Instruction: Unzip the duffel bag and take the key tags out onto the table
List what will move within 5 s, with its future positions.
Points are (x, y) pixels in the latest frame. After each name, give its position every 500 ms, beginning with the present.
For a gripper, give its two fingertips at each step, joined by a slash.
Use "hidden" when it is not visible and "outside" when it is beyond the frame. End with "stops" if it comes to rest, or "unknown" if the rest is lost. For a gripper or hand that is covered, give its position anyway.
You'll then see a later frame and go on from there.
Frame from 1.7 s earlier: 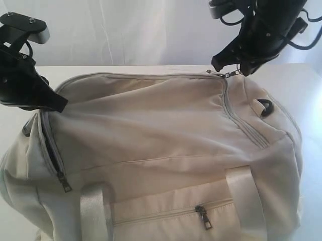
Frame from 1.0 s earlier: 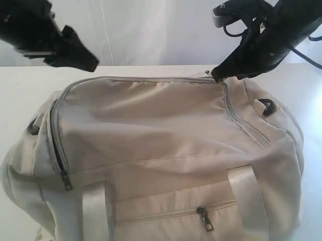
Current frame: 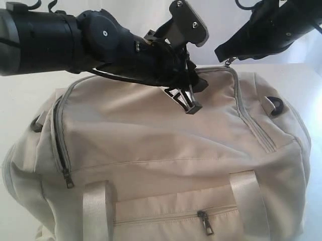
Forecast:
robot's left gripper: (194, 66)/(211, 83) (190, 70)/(211, 91) (200, 76)/(203, 78) (177, 84)/(180, 86) (176, 86)/(179, 88) (176, 102)/(178, 103) (164, 86)/(167, 88) (175, 100)/(178, 101) (196, 77)/(199, 78) (186, 73)/(189, 73) (184, 70)/(187, 71)
robot's right gripper: (239, 56)/(240, 55) (239, 56)/(239, 55) (234, 65)/(235, 64) (234, 71)/(234, 71) (237, 89)/(238, 88) (240, 82)/(241, 82) (240, 83)/(240, 83) (231, 82)/(232, 81) (234, 109)/(234, 109) (242, 112)/(243, 111) (253, 112)/(254, 112)

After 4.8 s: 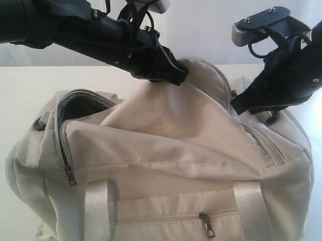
beige duffel bag: (159, 157) (160, 160) (161, 164) (161, 162) (161, 159) (161, 159) (161, 160) (162, 161) (162, 163) stops
robot's left gripper: (184, 71)/(187, 72) (178, 78)/(180, 79) (166, 107)/(168, 107) (150, 114)/(153, 114) (191, 81)/(193, 80) (174, 75)/(177, 75) (172, 76)/(175, 76) (175, 98)/(178, 97) (171, 91)/(174, 90) (174, 110)/(177, 109) (164, 131)/(166, 131)
robot's right gripper: (249, 112)/(249, 111) (258, 105)/(259, 105) (255, 99)/(256, 99) (255, 96)/(256, 96) (243, 125)/(243, 125) (254, 129)/(255, 128) (270, 120)/(270, 119) (263, 111)/(264, 111) (252, 144)/(252, 144) (275, 156)/(276, 156) (267, 142)/(267, 141)

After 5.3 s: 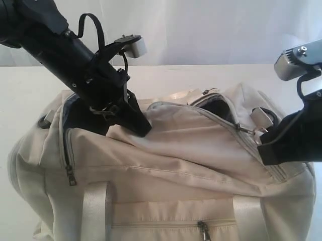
robot's left gripper: (148, 129)/(150, 130) (140, 123)/(143, 123) (147, 131)/(149, 132) (141, 123)/(143, 124) outside outside (122, 116)/(154, 156) (87, 206)/(98, 230) (94, 219)/(96, 224) (41, 113)/(45, 119) (66, 192)/(71, 202)
robot's right gripper: (265, 144)/(266, 144) (282, 171)/(283, 171) (294, 194)/(316, 174) (288, 165)/outside (270, 134)/(311, 121) (263, 133)/(304, 122) (241, 140)/(278, 128) (202, 211)/(230, 195) outside/(259, 228) (253, 122)/(282, 109) (261, 122)/(291, 111)

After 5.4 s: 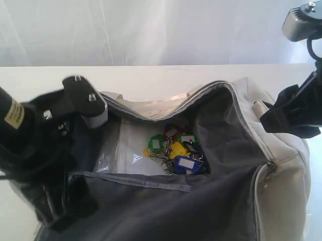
beige duffel bag: (159, 162) (159, 162) (159, 162) (159, 162) (158, 163) (157, 164) (158, 163) (163, 163) (154, 162) (137, 161) (128, 161)
bunch of coloured key tags: (177, 151) (177, 151) (177, 151) (177, 151) (177, 151) (177, 151) (177, 151) (177, 151) (172, 150) (156, 149) (142, 149)
robot's left gripper: (74, 172)/(103, 211) (41, 128)/(43, 130) (30, 92)/(31, 92) (63, 99)/(64, 99) (79, 109)/(79, 109) (67, 110)/(68, 109) (29, 126)/(49, 121) (63, 137)/(71, 131) (18, 132)/(23, 128) outside/(1, 138) outside
robot's right gripper: (262, 126)/(292, 115) (271, 111)/(301, 102) (269, 101)/(294, 97) (267, 96)/(301, 95) (248, 129)/(276, 132) (241, 142)/(267, 147) (254, 91)/(288, 93) (243, 91)/(277, 92) (241, 99)/(275, 99) (240, 99)/(274, 99) (233, 103)/(266, 101)

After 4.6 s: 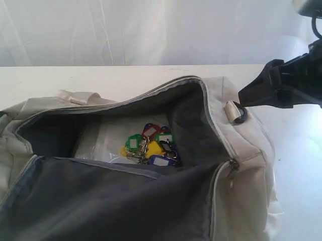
beige duffel bag: (133, 161) (127, 161) stops
bunch of coloured key tags: (152, 149) (139, 149) (136, 149) (136, 149) (136, 149) (136, 149) (136, 149) (136, 149) (139, 150) (143, 153) (146, 155)
robot's left gripper: outside outside/(2, 135) (21, 118)/(43, 106) (36, 70)/(48, 52) (63, 104)/(63, 105) (73, 118)/(73, 119) (72, 118)/(73, 118) (67, 120)/(68, 120) stops
robot's right gripper: (238, 100)/(272, 99) (233, 103)/(266, 101) (232, 106)/(265, 104) (232, 105)/(260, 103) (237, 105)/(238, 105) (178, 89)/(178, 89) (124, 119)/(124, 119) (133, 134)/(133, 134) (128, 170)/(154, 148) (131, 177)/(153, 157) (135, 170)/(148, 158)

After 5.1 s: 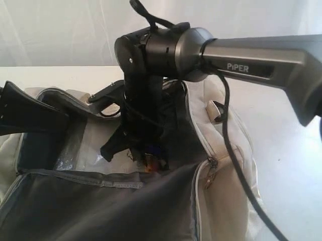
bunch of coloured key tags: (147, 156) (143, 143) (138, 123) (187, 102) (235, 82) (284, 61) (282, 94) (281, 126) (280, 158) (278, 164) (277, 171)
robot's right gripper: (136, 160)/(143, 154) (117, 141)/(121, 138) (128, 93)/(131, 91) (169, 32)/(172, 30) outside (299, 7)/(302, 6) (300, 84)/(303, 83) (297, 124)/(300, 123) (291, 122)/(294, 122) (283, 135)/(285, 135) (273, 135)/(276, 135)

